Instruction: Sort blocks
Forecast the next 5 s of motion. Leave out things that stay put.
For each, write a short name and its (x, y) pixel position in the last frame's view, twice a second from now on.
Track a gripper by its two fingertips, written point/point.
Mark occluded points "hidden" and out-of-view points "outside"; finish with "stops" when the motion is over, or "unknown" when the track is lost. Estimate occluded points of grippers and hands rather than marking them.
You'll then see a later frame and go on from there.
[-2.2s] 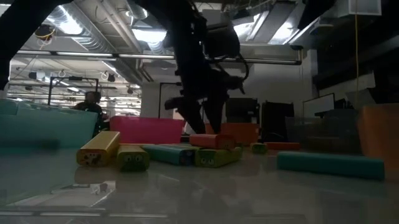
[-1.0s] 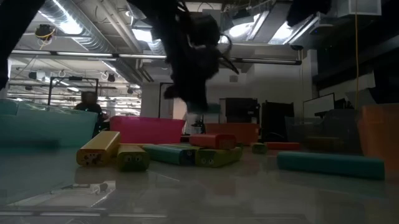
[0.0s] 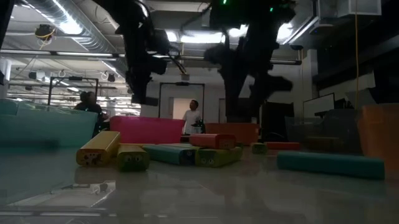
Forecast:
blue block: (145, 101) (142, 128) hidden hidden hidden hidden hidden hidden hidden hidden hidden
green block: (259, 148) (259, 148) (259, 148) (267, 146) (266, 145) (237, 112) (234, 111) hidden hidden hidden hidden
robot's left gripper: (141, 104)/(142, 104) (133, 116)/(133, 116) (135, 121)/(136, 120) (130, 100)/(132, 98) (132, 80)/(131, 74) (113, 72)/(107, 64) (131, 52)/(126, 40) (154, 13)/outside (132, 77)/(108, 71) (119, 111)/(94, 110) (120, 126)/(95, 127)
robot's right gripper: (229, 112)/(247, 119) (243, 135)/(265, 137) (246, 135)/(268, 136) (253, 152)/(273, 154) (261, 154)/(266, 154) (226, 117)/(229, 118) (227, 107)/(230, 107) (224, 113)/(231, 114) (224, 101)/(231, 103) (222, 98)/(228, 101) (222, 98)/(228, 101)

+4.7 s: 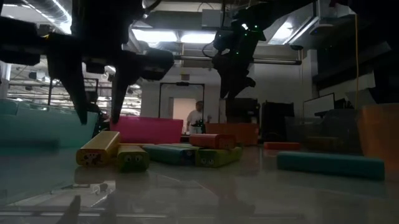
yellow block: (99, 149) (103, 152) (107, 154) (124, 136) (212, 66) (292, 58) (318, 97) (324, 143) stops
red block: (282, 146) (282, 146) (282, 146) (282, 146) (282, 146) (282, 146) (282, 146) (282, 146) (282, 146) (282, 146) (225, 96)
green block with eyes: (133, 158) (133, 158) (146, 157) (148, 157) stops
robot's left gripper: (113, 122)/(88, 122) (117, 137)/(92, 139) (118, 156)/(94, 158) (111, 143)/(97, 142) (226, 65)/(225, 61) (299, 62)/(303, 59) (317, 95)/(325, 93) (304, 102)/(316, 98) (279, 132)/(288, 134) (271, 148)/(277, 151) (244, 110)/(245, 109)
robot's right gripper: (222, 98)/(228, 101) (222, 98)/(228, 101) (222, 98)/(228, 101) (237, 67)/(241, 72) (265, 25)/(268, 33) outside/(275, 7) outside/(276, 2) outside/(275, 4) outside/(275, 4) outside/(275, 4) outside/(274, 6)

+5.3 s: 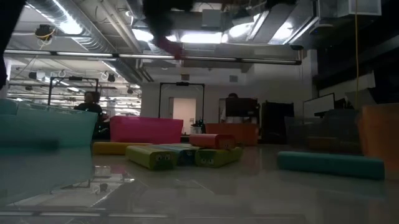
red block: (168, 47) (80, 14) (24, 79) hidden hidden hidden hidden hidden hidden hidden hidden
green block: (232, 147) (232, 147) (232, 147) (233, 147) (233, 147) (224, 135) (219, 98) hidden hidden hidden hidden
yellow block: (123, 149) (123, 149) (123, 149) (123, 149) (123, 149) (123, 149) (123, 149) (123, 149) (123, 149) (123, 149) (142, 143)
robot's left gripper: (160, 48)/(159, 43) (72, 15)/(71, 9) (16, 74)/(14, 71) (4, 103)/outside (12, 104)/(7, 100) (76, 94)/(74, 82) (125, 73)/(126, 60) (126, 83)/(126, 72) (131, 105)/(126, 97) (119, 152)/(109, 154) (135, 146)/(132, 146)
robot's right gripper: outside/(266, 9) (233, 37)/(239, 47) (233, 80)/(240, 87) (226, 121)/(235, 124) (224, 147)/(234, 149) (212, 140)/(218, 141) (214, 101)/(218, 100) (224, 111)/(230, 110) (218, 110)/(224, 112) (211, 100)/(217, 101) (218, 49)/(223, 55)

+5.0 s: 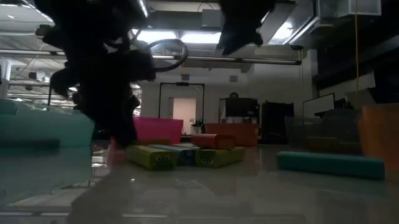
yellow block: (142, 143) (211, 116) (280, 89) (321, 84) (325, 113) (327, 137) (325, 141) stops
blue block: (330, 165) (330, 165) (330, 165) (330, 165) (330, 165) (330, 165) (330, 165) (330, 165) (328, 165) (325, 165) (211, 100)
red block: (214, 141) (214, 141) (214, 141) (214, 141) (214, 141) (214, 141) (214, 141) (214, 141) (214, 141) (214, 141) (184, 140)
green block with eyes: (220, 157) (220, 157) (220, 157) (220, 157) (220, 157) (220, 157) (220, 157) (220, 157) (220, 157) (220, 157) (206, 156)
robot's left gripper: (135, 146)/(132, 146) (227, 65)/(228, 60) (288, 72)/(292, 69) (323, 91)/(330, 88) (314, 111)/(321, 106) (300, 104)/(311, 97) (236, 82)/(239, 77) (208, 38)/(208, 30) outside outside (90, 38)/(85, 21)
robot's right gripper: (218, 49)/(223, 55) (236, 5)/(238, 18) outside/(261, 5) outside outside outside (323, 0)/(323, 23) (360, 94)/(349, 103) (353, 170)/(343, 164) (343, 183)/(337, 178) (215, 108)/(219, 112)

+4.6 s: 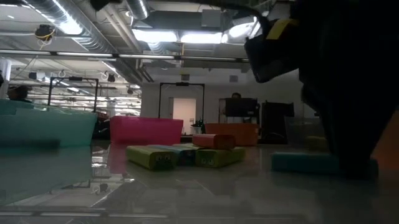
blue block: (324, 166) (183, 83) (153, 81) hidden hidden hidden hidden hidden hidden hidden hidden
red block: (214, 141) (176, 139) (176, 139) (176, 139) (176, 139) (176, 139) (176, 139) (176, 139) (172, 102) (103, 72) (47, 83)
green block with eyes: (220, 157) (202, 156) stops
robot's left gripper: (122, 2)/outside (91, 43)/(86, 26) (104, 64)/(100, 47) (122, 59)/(117, 41) (157, 61)/(148, 45) (184, 94)/(177, 88) (179, 130)/(173, 129) (172, 143)/(166, 144) (176, 118)/(174, 115) (103, 62)/(99, 55) (35, 86)/(37, 81)
robot's right gripper: (333, 181)/(329, 177) (192, 90)/(196, 94) (152, 83)/(157, 86) (152, 95)/(159, 99) (161, 75)/(169, 82) (183, 47)/(189, 55) (186, 40)/(192, 49) (180, 27)/(186, 39) (195, 20)/(203, 35) (209, 48)/(222, 59) (182, 78)/(196, 90)

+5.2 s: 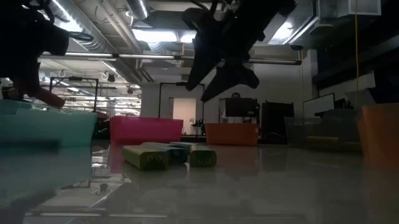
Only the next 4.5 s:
blue block: (187, 149) (187, 149) (185, 148) (183, 146) (173, 128) (150, 95) (153, 132) hidden hidden hidden
robot's left gripper: (36, 94)/(37, 89) (34, 101)/(37, 94) (35, 101)/(38, 94) (40, 103)/(43, 97) (54, 99)/(58, 91) (88, 80)/(93, 69) (122, 59)/(124, 45) (160, 78)/(153, 75) (166, 123)/(154, 123) (163, 146)/(150, 147)
robot's right gripper: (188, 89)/(202, 100) (184, 114)/(199, 123) (176, 130)/(191, 137) (183, 154)/(198, 157) (155, 120)/(163, 123) (155, 84)/(161, 87) (152, 102)/(161, 106) (173, 74)/(181, 79) (185, 47)/(192, 55) (184, 32)/(190, 43)

